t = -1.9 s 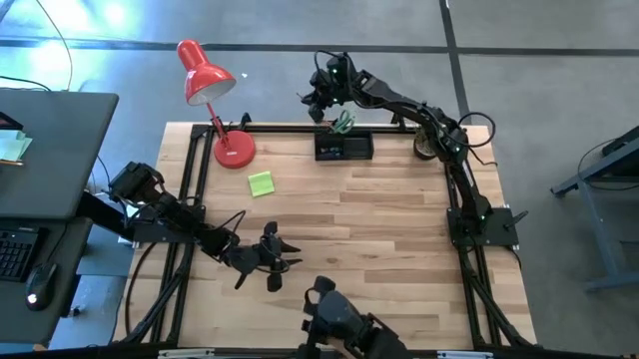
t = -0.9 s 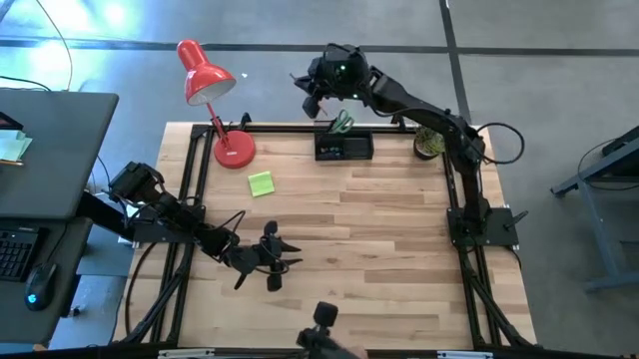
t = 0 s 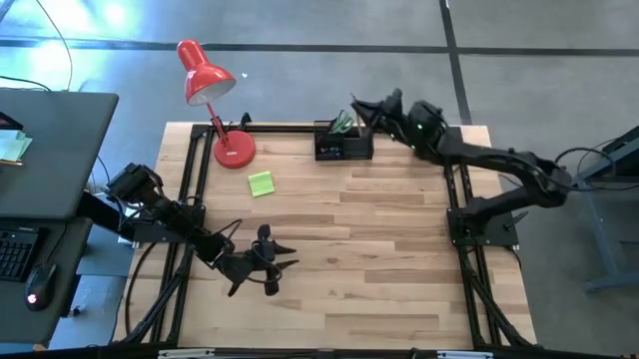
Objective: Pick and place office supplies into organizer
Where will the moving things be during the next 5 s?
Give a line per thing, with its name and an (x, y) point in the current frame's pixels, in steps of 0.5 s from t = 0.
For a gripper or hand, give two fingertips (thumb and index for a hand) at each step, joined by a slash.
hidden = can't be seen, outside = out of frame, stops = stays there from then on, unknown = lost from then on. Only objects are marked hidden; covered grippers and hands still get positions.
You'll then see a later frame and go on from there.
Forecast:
orange pencil: (356, 116) (336, 110) (321, 110) (323, 117) (322, 127) (321, 135) stops
robot's right gripper: (352, 102)/(352, 102) (339, 96)/(339, 95) (317, 96)/(318, 96) (316, 104)/(318, 103) (312, 115)/(317, 108) (333, 165)/(333, 156) (343, 239)/(341, 232) (342, 282)/(339, 273) (335, 291)/(331, 279) (336, 294)/(333, 286) (336, 293)/(333, 285)

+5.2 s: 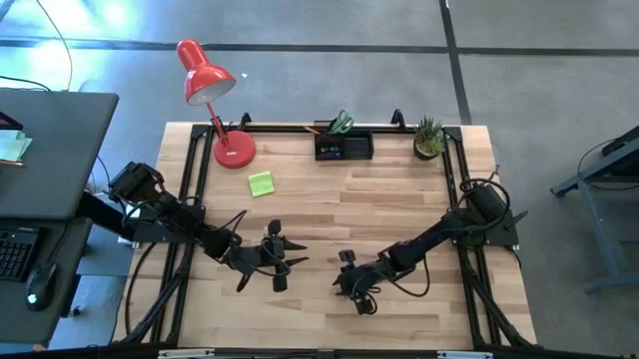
small paper clip: (332, 293) (332, 293) (332, 292) (332, 261) (330, 225) hidden hidden hidden hidden hidden hidden
operator's hand: outside outside outside outside outside outside (371, 356)/(367, 341) (368, 354)/(365, 338) (366, 350)/(365, 333) (357, 354)/(359, 340) outside
robot's right gripper: (336, 294)/(333, 286) (335, 296)/(332, 288) (335, 294)/(334, 290) (332, 272)/(331, 268) (324, 193)/(325, 189) (333, 151)/(334, 147) (329, 150)/(330, 145) (325, 148)/(327, 141) (326, 141)/(330, 135) (319, 154)/(321, 147) (329, 171)/(331, 164)

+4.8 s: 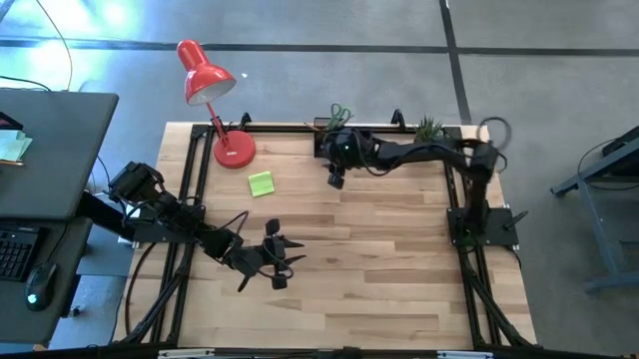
robot's left gripper: (305, 247)/(306, 255) (300, 246)/(301, 253) (291, 227)/(293, 233) (267, 194)/(268, 202) (265, 188)/(265, 199) (263, 186)/(264, 195) (266, 190)/(266, 191) (271, 199)/(271, 200) (268, 198)/(268, 199) (264, 198)/(264, 199) (265, 192)/(265, 193)
robot's right gripper: (322, 165)/(324, 158) (343, 195)/(345, 187) (363, 223)/(365, 215) (367, 229)/(369, 221) stops

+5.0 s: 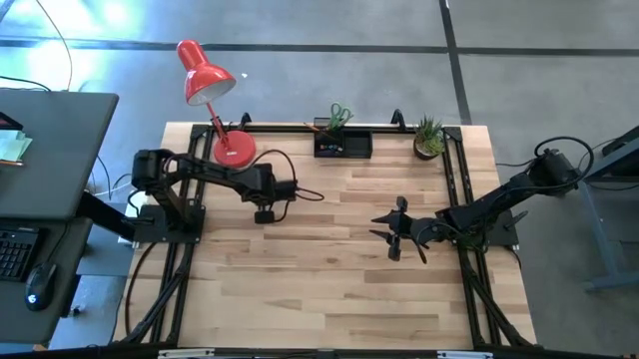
robot's left gripper: (265, 192)/(265, 193) (281, 207)/(281, 208) (272, 194)/(272, 195) (275, 179)/(275, 180) (300, 213)/(300, 214) (301, 226)/(301, 227) (296, 226)/(296, 228) (304, 228)/(304, 229) (309, 228)/(309, 229) (305, 221)/(305, 222) (293, 205)/(293, 206)
robot's right gripper: (369, 231)/(371, 222) (370, 231)/(371, 223) (370, 230)/(371, 222) (370, 230)/(372, 222) (370, 229)/(372, 221) (356, 243)/(356, 233) (330, 243)/(327, 236) (328, 237)/(325, 230) (324, 237)/(321, 230) stops

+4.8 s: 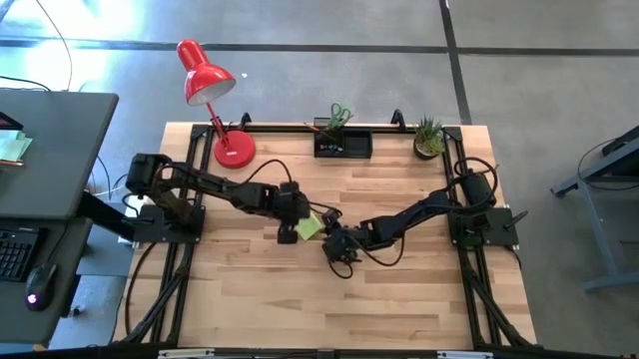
green sticky note pad: (309, 225) (308, 225) (307, 225) (309, 228) (308, 228) (308, 227) (334, 207) (352, 159) (355, 146) stops
robot's left gripper: (304, 218)/(304, 219) (299, 212)/(299, 213) (301, 216)/(301, 217) (304, 222)/(304, 223) (304, 222)/(304, 224) (303, 223)/(303, 224) (295, 196)/(295, 197) (307, 219)/(307, 220) (304, 222)/(304, 223) stops
robot's right gripper: (323, 237)/(320, 231) (322, 234)/(318, 227) (320, 232)/(317, 225) (319, 232)/(315, 225) (317, 233)/(314, 228) (317, 229)/(317, 229) (338, 212)/(338, 212) (359, 153)/(359, 153) (360, 145)/(360, 145) (361, 147)/(361, 146) (360, 156)/(360, 150)

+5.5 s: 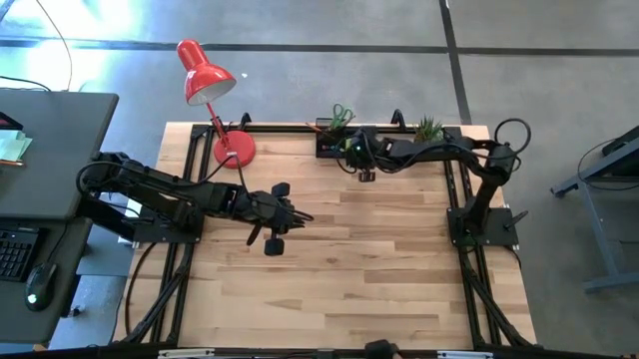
robot's left gripper: (304, 224)/(304, 225) (304, 224)/(304, 225) (305, 223)/(305, 225) (305, 224)/(305, 225) (304, 223)/(304, 225) (302, 224)/(301, 225) (288, 206)/(287, 207) (268, 202)/(268, 204) (264, 201)/(264, 202) (259, 198)/(259, 198) (257, 208)/(257, 208)
robot's right gripper: (358, 155)/(358, 146) (350, 171)/(351, 165) (346, 165)/(347, 162) (343, 160)/(343, 158) (338, 169)/(338, 167) (356, 191)/(357, 190) (385, 204)/(385, 204) (405, 199)/(405, 199) stops

